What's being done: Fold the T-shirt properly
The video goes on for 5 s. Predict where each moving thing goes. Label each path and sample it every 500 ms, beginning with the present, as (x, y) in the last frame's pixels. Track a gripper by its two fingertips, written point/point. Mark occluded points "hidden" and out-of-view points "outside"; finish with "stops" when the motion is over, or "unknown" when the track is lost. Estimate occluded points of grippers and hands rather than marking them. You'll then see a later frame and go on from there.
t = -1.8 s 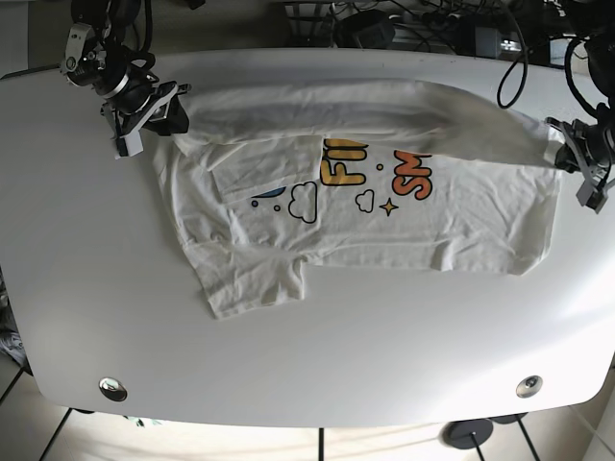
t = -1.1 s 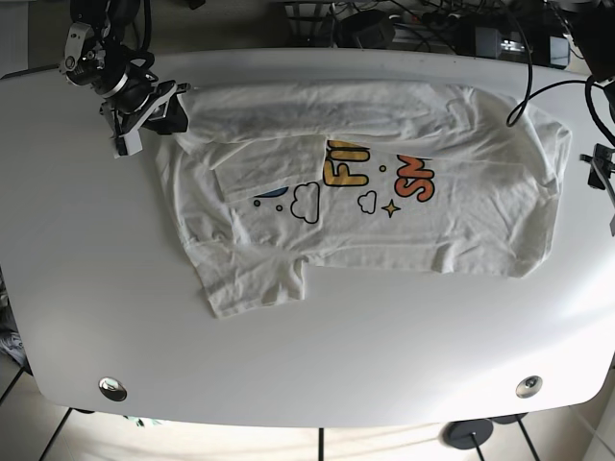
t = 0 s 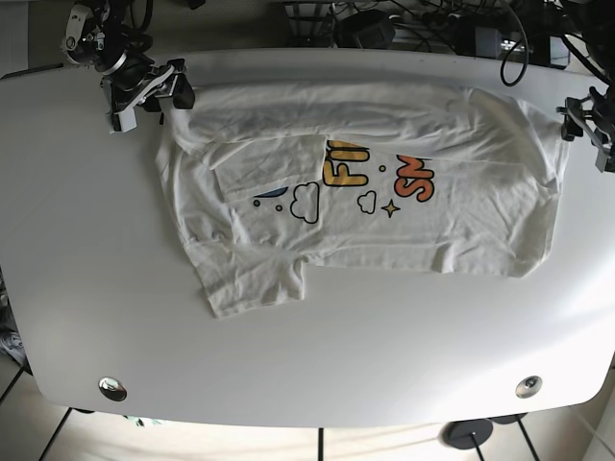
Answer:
white printed T-shirt: (356, 187) (353, 173) (350, 158) (348, 149) (348, 148) (348, 148) (348, 148) (348, 148) (347, 148) (341, 153) (337, 137)
robot's left gripper: (591, 146)/(566, 140) (569, 127)/(565, 126) (569, 85)/(566, 84) (579, 105)/(554, 95) (605, 190)/(575, 183) (594, 220)/(564, 214) (595, 219)/(565, 213) (558, 211)/(525, 210) (519, 217)/(518, 217) (525, 235)/(524, 235) (536, 190)/(534, 190)
robot's right gripper: (187, 106)/(160, 107) (181, 105)/(169, 106) (152, 90)/(149, 90) (163, 91)/(132, 92) (182, 196)/(134, 200) (214, 274)/(169, 276) (267, 268)/(225, 272) (244, 265)/(241, 265) (240, 264)/(238, 264) (186, 275)/(184, 275) (169, 203)/(166, 204)

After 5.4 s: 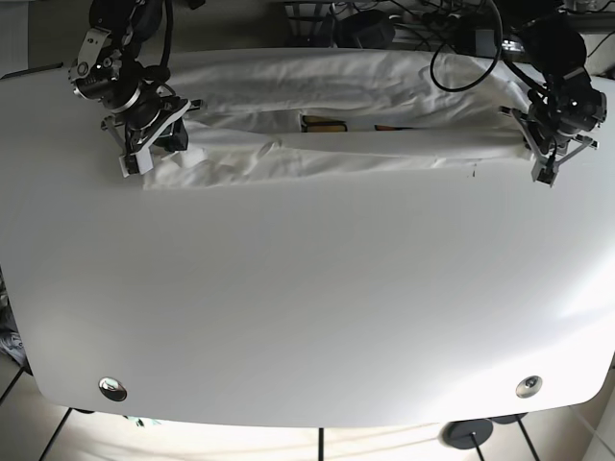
white printed T-shirt: (336, 113) (336, 108) (336, 106) (334, 134) (332, 156) (336, 157) (340, 158) (340, 158) (334, 158) (302, 158) (290, 158)
robot's left gripper: (533, 147)/(532, 146) (530, 136)/(529, 136) (534, 128)/(511, 118) (527, 139)/(512, 132) (557, 182)/(540, 177) (556, 164)/(531, 170) (567, 173)/(544, 180) (544, 173)/(522, 180) (538, 188)/(534, 187) (424, 178)/(418, 175) (374, 175)/(365, 168)
robot's right gripper: (180, 148)/(177, 148) (164, 124)/(159, 124) (212, 127)/(185, 134) (197, 142)/(188, 144) (179, 162)/(170, 163) (190, 162)/(181, 163) stops

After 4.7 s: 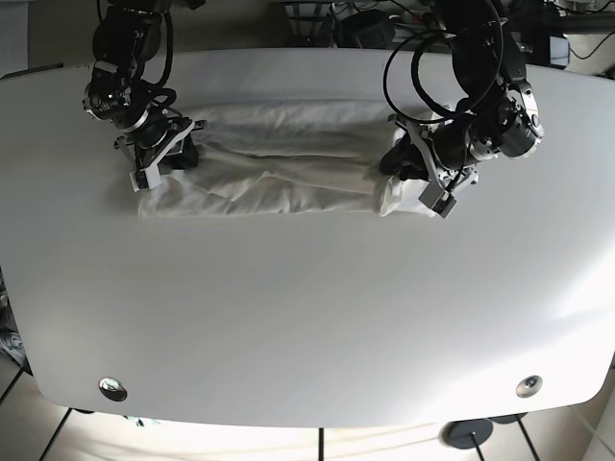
white printed T-shirt: (292, 158) (288, 158) (285, 158) (285, 158) (285, 158) (285, 159) (283, 162) (281, 164) (283, 167) (298, 172) (310, 175)
robot's left gripper: (394, 176)/(389, 172) (355, 188)/(329, 177) (411, 188)/(401, 184) (337, 134)/(328, 129) (345, 189)/(336, 182) (418, 165)/(416, 163) (419, 149)/(417, 148) (420, 149)/(418, 148) (391, 155)/(389, 154) (359, 163)/(356, 162) (359, 163)/(356, 162)
robot's right gripper: (190, 165)/(181, 166) (190, 167)/(182, 168) (190, 167)/(181, 168) (190, 167)/(181, 168) (198, 176)/(179, 177) (125, 203)/(95, 188) (152, 175)/(123, 159) (173, 171)/(163, 167) (196, 186)/(192, 186) (305, 187)/(301, 188) (344, 187)/(341, 188)

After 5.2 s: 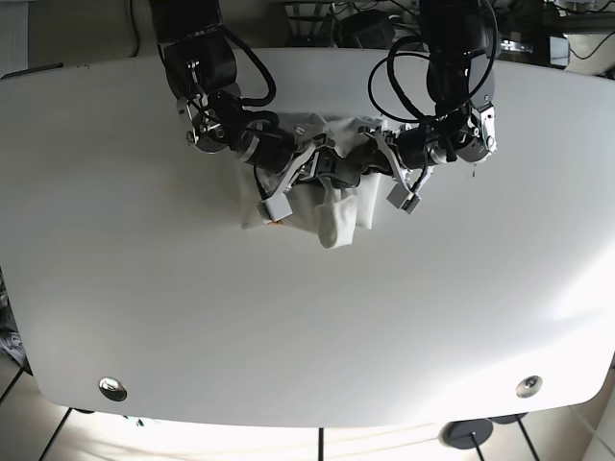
white printed T-shirt: (310, 174) (311, 172) (318, 174) (328, 180) (339, 185) (344, 183) (347, 179) (350, 176) (348, 179) (342, 195) (337, 201)
robot's left gripper: (359, 163)/(356, 162) (361, 165)/(359, 164) (497, 201)/(494, 199) (425, 172)/(422, 169) (388, 162)/(385, 160) (436, 165)/(433, 163) (410, 224)/(407, 222) (431, 193)/(428, 191) (409, 167)/(406, 165) (400, 228)/(397, 226) (378, 255)/(376, 254)
robot's right gripper: (351, 185)/(342, 188) (328, 190)/(294, 202) (362, 142)/(342, 151) (345, 211)/(323, 219) (294, 254)/(285, 256) (286, 239)/(277, 242) (279, 210)/(270, 213) (270, 213)/(261, 216) (269, 213)/(260, 216) (268, 195)/(259, 198) (292, 165)/(284, 169)

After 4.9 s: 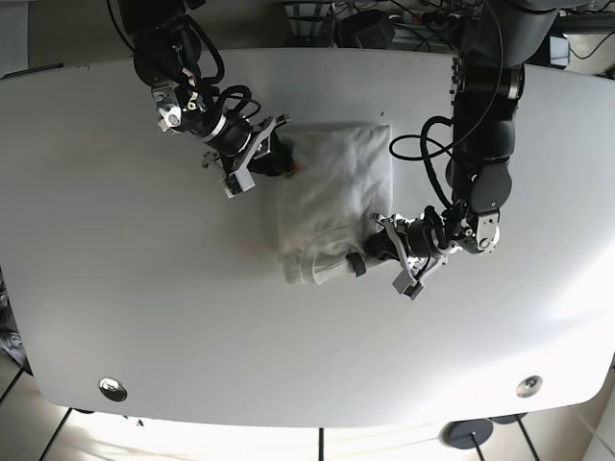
white printed T-shirt: (336, 201) (342, 202) (342, 202) (363, 202) (543, 187) (600, 161) stops
robot's left gripper: (377, 255)/(375, 253) (400, 295)/(380, 283) (356, 248)/(322, 234) (391, 212)/(362, 200) (563, 189)/(539, 176) outside/(607, 167) (540, 243)/(512, 234) (444, 162)/(411, 155) (437, 18)/(404, 10) outside outside
robot's right gripper: (287, 167)/(279, 171) (241, 201)/(232, 204) (214, 217)/(205, 220) (215, 217)/(206, 220) (216, 217)/(206, 220) (217, 216)/(208, 218) (195, 227)/(185, 229) (180, 145)/(170, 148) (183, 31)/(173, 33) outside outside

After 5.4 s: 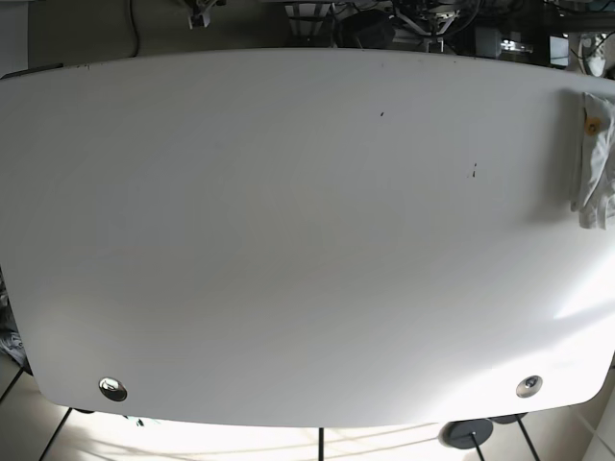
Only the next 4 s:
robot's right gripper: (220, 4)/(212, 5) (221, 18)/(213, 18) (220, 21)/(213, 21) (220, 22)/(212, 22) stops

